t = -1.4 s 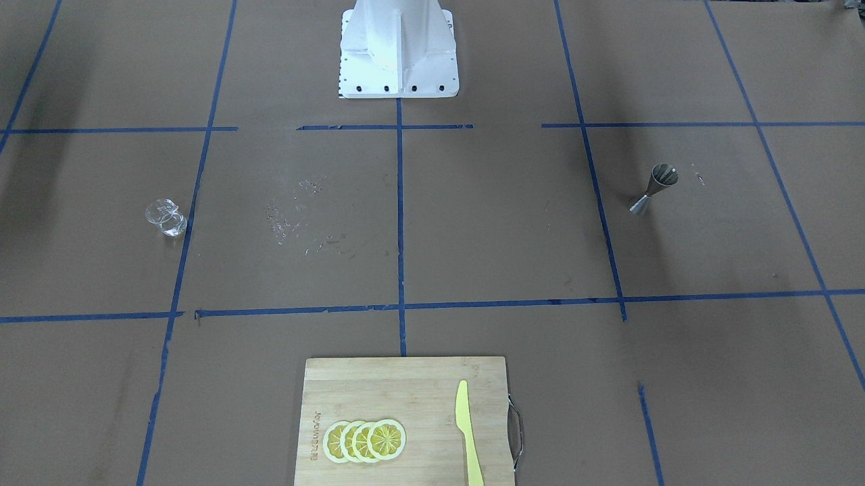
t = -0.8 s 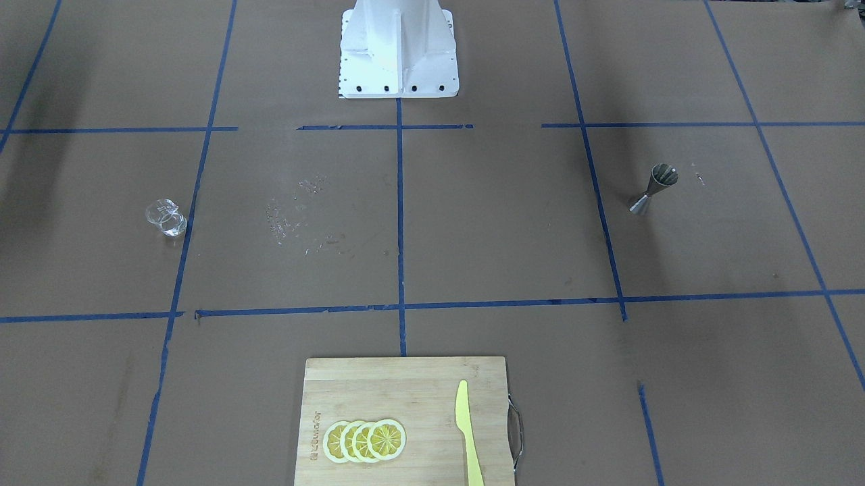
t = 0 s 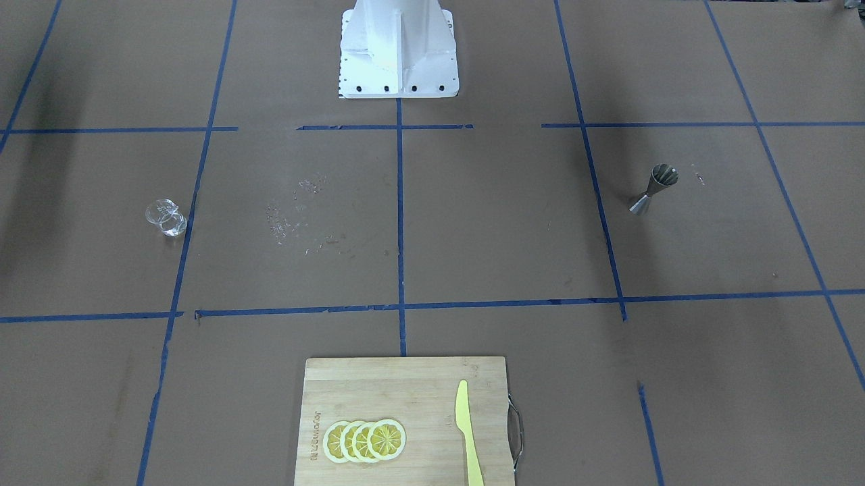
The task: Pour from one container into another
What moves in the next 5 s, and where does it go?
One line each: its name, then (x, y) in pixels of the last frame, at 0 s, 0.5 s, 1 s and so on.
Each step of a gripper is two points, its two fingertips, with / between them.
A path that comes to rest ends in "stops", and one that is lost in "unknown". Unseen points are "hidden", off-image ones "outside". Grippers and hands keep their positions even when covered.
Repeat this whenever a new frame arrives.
robot's left gripper: outside outside outside outside outside outside/(813, 172) (761, 200)/(714, 173) (714, 195)/(669, 174) (717, 181)/(670, 166) (712, 176)/(665, 165) (701, 179)/(654, 167)

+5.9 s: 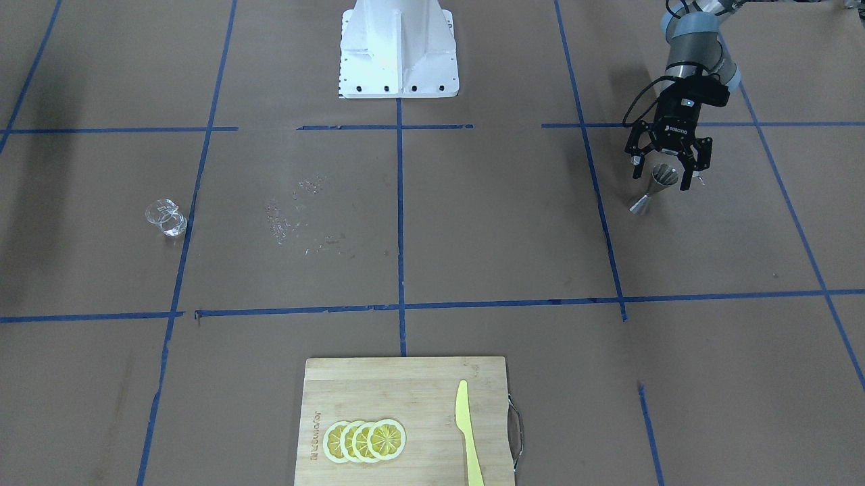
robot's left gripper: (683, 191)/(638, 180) (674, 194)/(633, 183) (670, 195)/(634, 187) (664, 196)/(629, 187) (655, 198)/(621, 188) (658, 196)/(625, 185) (666, 197)/(633, 186) (672, 201)/(641, 191) (660, 201)/(644, 197) stops

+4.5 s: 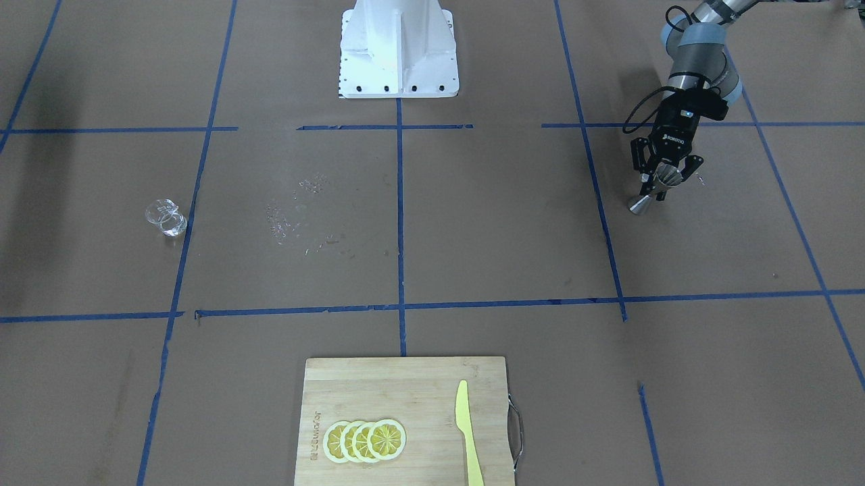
steel jigger: (655, 188) (656, 188) (657, 187) (657, 181) (652, 172) (624, 176) (580, 186) (513, 204) (453, 219) (435, 215) (417, 211)
robot's left gripper: (659, 201)/(644, 197) (659, 201)/(644, 197) (656, 201)/(647, 198) (655, 195)/(645, 191) (650, 187)/(641, 183) (634, 190)/(625, 184) (573, 200)/(566, 191) (499, 224)/(495, 213) (444, 236)/(441, 226) (413, 228)/(411, 218) (403, 224)/(401, 214)
robot's right gripper: outside outside outside outside outside outside outside outside outside outside (9, 166)/outside

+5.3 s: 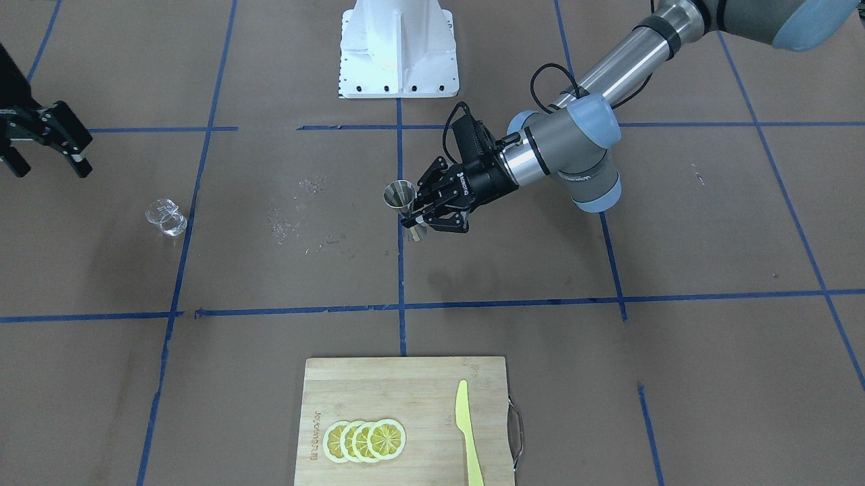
robot's right gripper: (80, 174)/(23, 173) (142, 187)/(87, 182) (165, 192)/(112, 185) (174, 200)/(123, 192) (176, 207)/(126, 199) (177, 212)/(128, 204) (181, 217)/(133, 209) (184, 221)/(136, 212) (184, 226)/(149, 220) (179, 229)/(149, 223) (177, 229)/(150, 224)

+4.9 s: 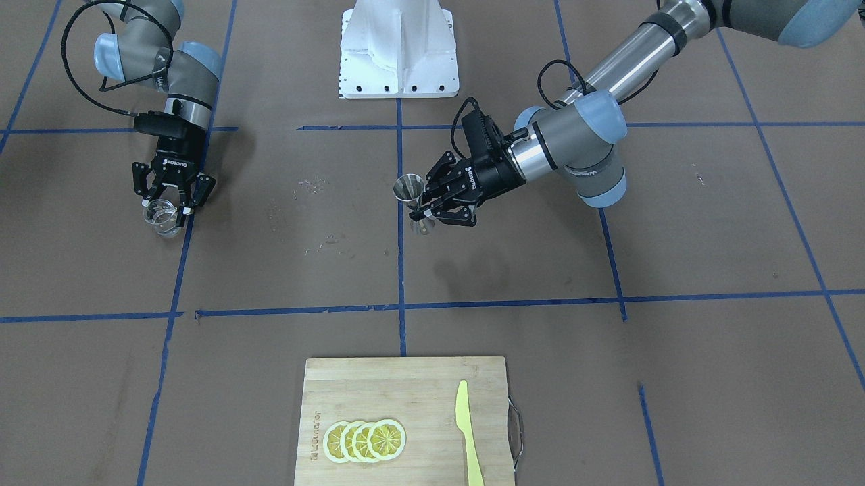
small clear glass cup: (164, 219) (165, 221) (172, 226) (189, 238) (230, 233) (270, 225) (303, 211) (322, 201) (337, 192) (352, 183) (361, 178)
robot's right gripper: (176, 229)/(150, 224) (176, 230)/(149, 225) (181, 239)/(151, 233) (199, 253)/(166, 246) (241, 248)/(207, 243) (283, 239)/(248, 234) (314, 226)/(279, 220) (333, 215)/(300, 208) (345, 205)/(315, 197) (359, 196)/(333, 186) (367, 191)/(343, 180)

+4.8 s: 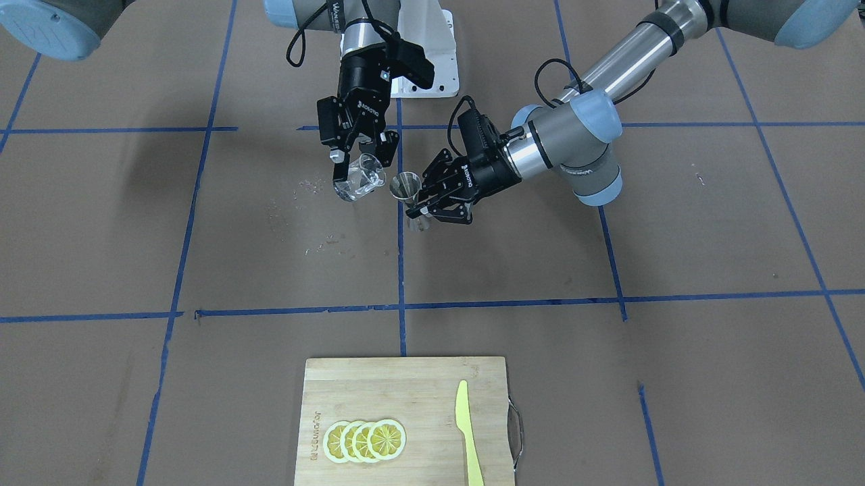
small clear glass cup: (359, 178) (362, 177) (364, 176) (367, 175) (370, 173) (373, 171) stops
robot's right gripper: (364, 193)/(339, 182) (368, 190)/(345, 180) (366, 191)/(345, 180) (368, 189)/(350, 177) (369, 186)/(354, 174) (373, 184)/(359, 172) (373, 184)/(360, 171) stops

